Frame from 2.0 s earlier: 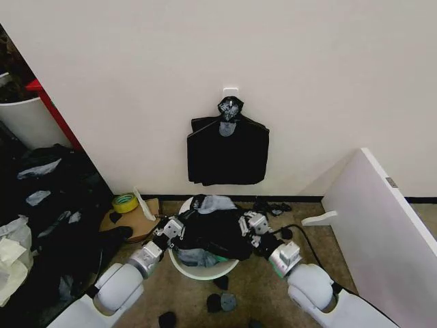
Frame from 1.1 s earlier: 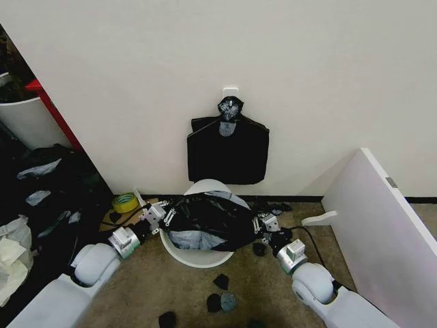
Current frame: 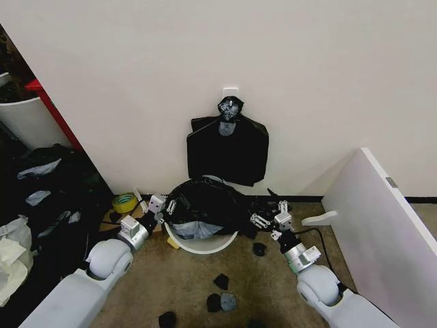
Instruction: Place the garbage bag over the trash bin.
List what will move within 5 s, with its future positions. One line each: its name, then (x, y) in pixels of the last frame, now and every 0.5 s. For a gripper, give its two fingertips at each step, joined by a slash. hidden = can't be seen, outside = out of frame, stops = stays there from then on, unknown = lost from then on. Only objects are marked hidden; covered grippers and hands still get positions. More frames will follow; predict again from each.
black garbage bag: (208, 208) (212, 207) (214, 208) (216, 208) (217, 208) (218, 209) (219, 209) (218, 208) (216, 206) (213, 205) (214, 203)
white trash bin: (203, 215) (203, 215) (208, 216) (209, 216) (210, 217) (213, 218) (215, 218) (215, 215) (215, 212) (212, 205) (212, 202)
robot's right gripper: (264, 193)/(246, 203) (246, 201)/(223, 226) (239, 214)/(225, 240) (233, 220)/(225, 237) (229, 216)/(220, 235) (227, 225)/(224, 231) (226, 229)/(225, 234) (227, 225)/(225, 229) (220, 226)/(220, 226) (215, 251)/(215, 251) (228, 241)/(228, 241)

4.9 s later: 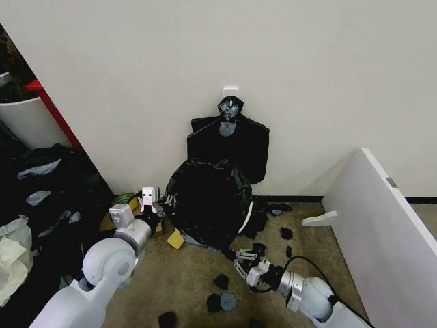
robot's right gripper: (222, 248)/(222, 248) (248, 220)/(248, 220) (252, 227)/(244, 235) (293, 197)/(269, 197) (262, 201)/(249, 208) (254, 206)/(251, 208) (257, 203)/(245, 210) (251, 207)/(250, 207) (254, 203)/(254, 203) (258, 198)/(248, 203) (255, 200)/(255, 200)

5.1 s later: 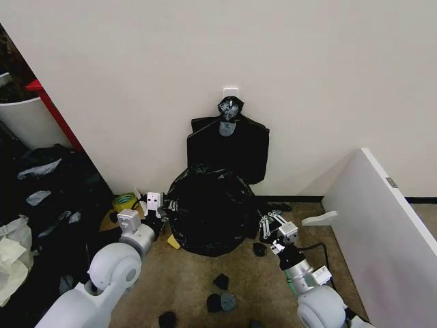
black garbage bag: (215, 211) (215, 211) (214, 210) (214, 210) (213, 210) (214, 211) (217, 215) (219, 216) (224, 215) (226, 214) (231, 221)
white trash bin: (212, 213) (212, 212) (212, 211) (212, 211) (212, 210) (213, 211) (215, 214) (217, 215) (223, 213) (226, 212) (230, 217)
robot's left gripper: (179, 193)/(179, 193) (179, 193)/(179, 193) (178, 193)/(179, 193) (180, 194)/(180, 194) (179, 195)/(179, 195) (178, 195)/(178, 195) (181, 195)/(182, 195) (183, 198)/(183, 198) (194, 200)/(194, 200) (191, 199)/(191, 199) (195, 209)/(195, 209)
robot's right gripper: (256, 200)/(255, 200) (255, 201)/(255, 201) (262, 205)/(249, 212) (280, 201)/(250, 211) (291, 198)/(259, 205) (291, 200)/(262, 204) (280, 203)/(255, 213) (327, 181)/(295, 188) (281, 183)/(254, 186) (235, 210)/(228, 212) (235, 203)/(235, 203)

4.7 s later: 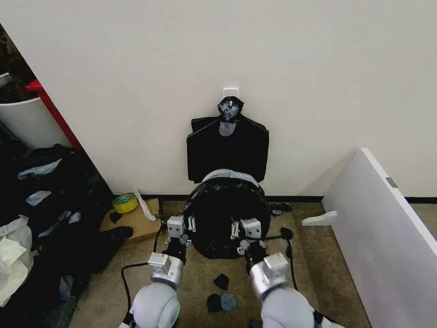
black garbage bag: (227, 215) (234, 224) (241, 233) (238, 226) (237, 221) (238, 221) (240, 223) (238, 223) (239, 226) (241, 227) (242, 229)
white trash bin: (227, 213) (233, 220) (238, 227) (236, 220) (235, 215) (236, 215) (238, 218) (235, 217) (237, 220) (239, 221) (240, 223)
robot's left gripper: (193, 202)/(193, 202) (198, 214)/(198, 214) (203, 217)/(204, 217) (200, 208)/(200, 208) (201, 201)/(201, 201) (201, 202)/(201, 202) (203, 206)/(203, 206) (201, 207)/(201, 207) (202, 207)/(202, 207) (202, 208)/(202, 208) (204, 211)/(204, 211)
robot's right gripper: (231, 210)/(230, 211) (239, 201)/(239, 201) (238, 201)/(238, 201) (231, 197)/(231, 197) (221, 212)/(220, 212) (235, 204)/(235, 204) (232, 205)/(232, 205) (233, 198)/(233, 198) (234, 213)/(234, 213) (230, 200)/(230, 200) (248, 195)/(248, 195)

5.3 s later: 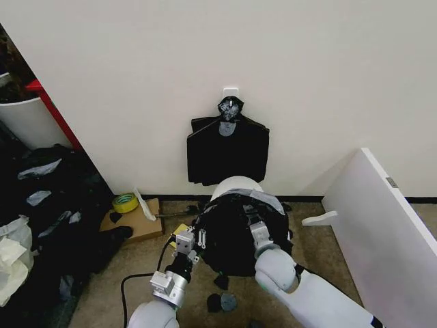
black garbage bag: (242, 232) (231, 217) (227, 215) (220, 223) (213, 229) (210, 228) (212, 225) (215, 219) (201, 213) (193, 209) (194, 209)
white trash bin: (241, 225) (231, 215) (227, 213) (220, 219) (214, 223) (211, 221) (212, 219) (214, 218) (204, 213) (199, 210) (200, 210)
robot's left gripper: (205, 214)/(205, 214) (195, 201)/(196, 201) (196, 204)/(196, 204) (192, 203)/(192, 203) (186, 203)/(186, 203) (182, 198)/(182, 198) (184, 196)/(184, 196) (182, 195)/(183, 195) (174, 202)/(174, 202) (165, 213)/(165, 213) (168, 212)/(168, 212)
robot's right gripper: (249, 197)/(248, 197) (228, 196)/(216, 206) (237, 178)/(206, 204) (277, 150)/(245, 166) (274, 169)/(253, 191) (259, 186)/(239, 207) (267, 186)/(245, 204) (286, 164)/(260, 181) (282, 175)/(254, 187) (252, 207)/(231, 233) (251, 210)/(232, 234)

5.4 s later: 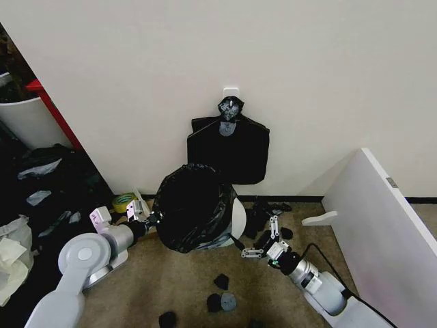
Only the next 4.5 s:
black garbage bag: (195, 208) (197, 208) (197, 208) (199, 211) (200, 214) (206, 224) (213, 235) (219, 241) (223, 237) (223, 237)
white trash bin: (201, 210) (203, 209) (203, 209) (204, 212) (204, 215) (208, 224) (213, 235) (217, 242) (221, 241) (222, 241)
robot's left gripper: (168, 212)/(168, 211) (170, 211)/(170, 211) (170, 210)/(170, 210) (172, 210)/(172, 210) (170, 211)/(170, 211) (173, 231)/(173, 231) (180, 239)/(180, 239) (183, 244)/(190, 241) (169, 236)/(188, 230) (152, 211)/(177, 203)
robot's right gripper: (252, 210)/(232, 234) (262, 206)/(244, 228) (255, 208)/(235, 233) (253, 212)/(234, 236) (257, 207)/(237, 233) (286, 174)/(254, 188) (292, 173)/(259, 182) (290, 173)/(258, 184) (292, 172)/(260, 182) (299, 172)/(266, 179)

